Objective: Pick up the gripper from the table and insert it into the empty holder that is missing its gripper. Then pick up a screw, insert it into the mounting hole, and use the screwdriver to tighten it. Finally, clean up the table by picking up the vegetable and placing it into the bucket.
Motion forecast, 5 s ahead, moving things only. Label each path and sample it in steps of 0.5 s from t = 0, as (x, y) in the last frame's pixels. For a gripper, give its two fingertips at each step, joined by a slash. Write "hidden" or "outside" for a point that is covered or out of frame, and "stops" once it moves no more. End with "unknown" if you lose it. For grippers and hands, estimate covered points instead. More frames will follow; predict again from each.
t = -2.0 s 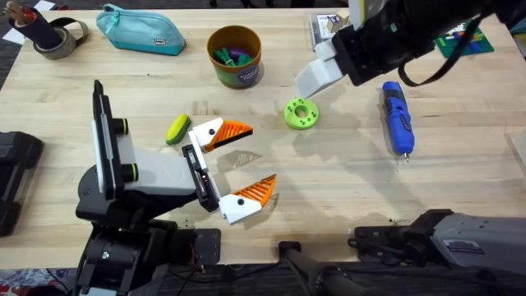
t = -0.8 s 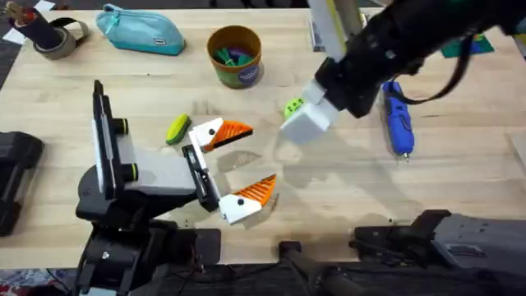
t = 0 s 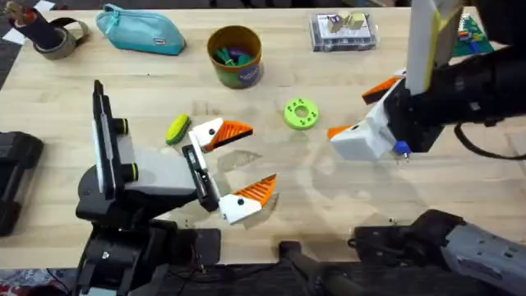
blue electric screwdriver: (399, 118) (399, 118) (399, 118) (399, 118) (399, 118) (399, 118) (399, 118) (399, 117) (399, 112) (399, 108) (394, 89)
left gripper: (252, 130)/(276, 174) (252, 130)/(276, 174) (263, 146)/(265, 148) stops
right gripper: (328, 132)/(362, 97) (365, 114)/(392, 87) (357, 99)/(387, 85) (375, 91)/(404, 75) (392, 83)/(421, 65) (391, 88)/(422, 73) (378, 102)/(412, 92) (369, 112)/(404, 106) (375, 102)/(404, 98) (381, 93)/(404, 90) (385, 86)/(404, 83)

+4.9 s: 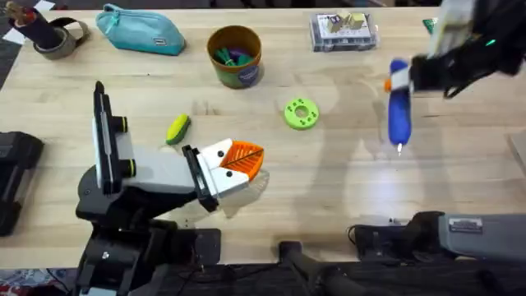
blue electric screwdriver: (399, 104) (374, 32) (323, 2) (256, 4) (209, 12) (197, 23) (191, 31) (185, 41) (182, 48) (182, 56) (181, 61)
right gripper: (385, 86)/(404, 83) outside outside outside outside outside outside (131, 0)/(151, 0) (120, 2)/(141, 0) (130, 21)/(150, 2) (144, 47)/(161, 11)

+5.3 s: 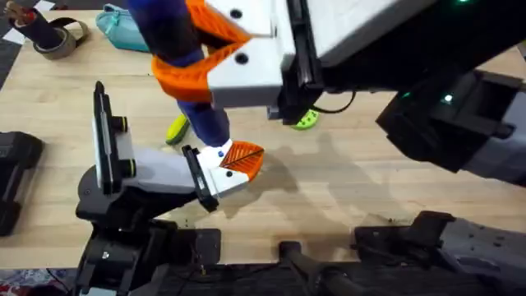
blue electric screwdriver: (181, 63) (178, 66) (176, 69) (174, 72) (173, 76) (178, 81) (178, 80) (176, 77) (179, 72) (183, 65) (180, 70)
right gripper: (153, 62)/(167, 16) (151, 67)/(164, 20) (150, 71)/(161, 23) (149, 75)/(159, 27) (149, 79)/(158, 30) (154, 86)/(163, 37) (153, 85)/(162, 36) (151, 82)/(161, 32) (153, 74)/(163, 25) (155, 64)/(167, 19) (155, 72)/(165, 25)

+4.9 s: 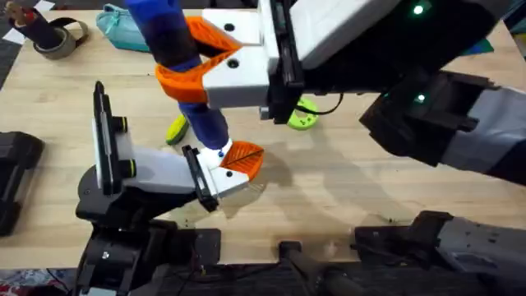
blue electric screwdriver: (182, 67) (176, 78) (176, 79) (176, 80) (175, 81) (173, 81) (175, 82) (177, 82) (180, 82) (184, 84) (189, 80)
right gripper: (156, 69)/(166, 23) (151, 81)/(160, 35) (151, 82)/(160, 35) (151, 83)/(160, 37) (152, 86)/(160, 39) (150, 88)/(157, 38) (152, 90)/(160, 37) (155, 91)/(164, 36) (159, 93)/(168, 35) (164, 94)/(173, 39) (168, 87)/(180, 34)

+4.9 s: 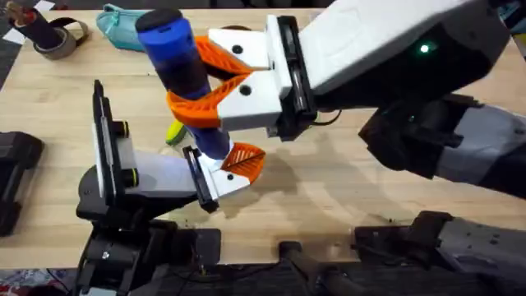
blue electric screwdriver: (187, 86) (196, 58) (192, 53) (185, 66) (183, 76) (182, 84) (183, 86) (184, 88) stops
right gripper: (168, 95)/(178, 41) (172, 56)/(190, 3) (163, 40)/(185, 0) (162, 72)/(177, 14) (163, 87)/(175, 26) (164, 98)/(174, 38) (165, 100)/(174, 41) (167, 103)/(174, 44) (167, 104)/(174, 45) (165, 104)/(172, 46) (168, 102)/(176, 46)

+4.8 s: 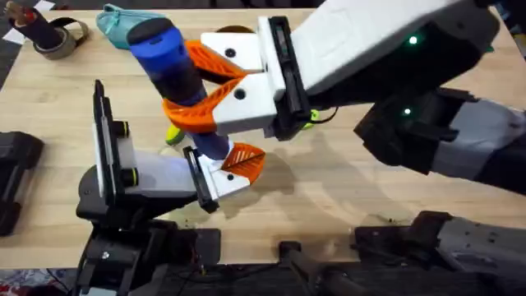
blue electric screwdriver: (181, 90) (192, 90) (195, 93) (198, 96) (195, 95) (189, 92) (186, 89) (185, 88) (192, 93) (196, 90) (192, 85)
right gripper: (163, 102)/(170, 45) (176, 102)/(186, 47) (179, 106)/(189, 49) (182, 110)/(193, 52) (179, 109)/(190, 51) (173, 104)/(182, 48) (169, 101)/(178, 46) (167, 98)/(176, 44) (174, 105)/(184, 49) (178, 98)/(188, 45) (170, 90)/(181, 41)

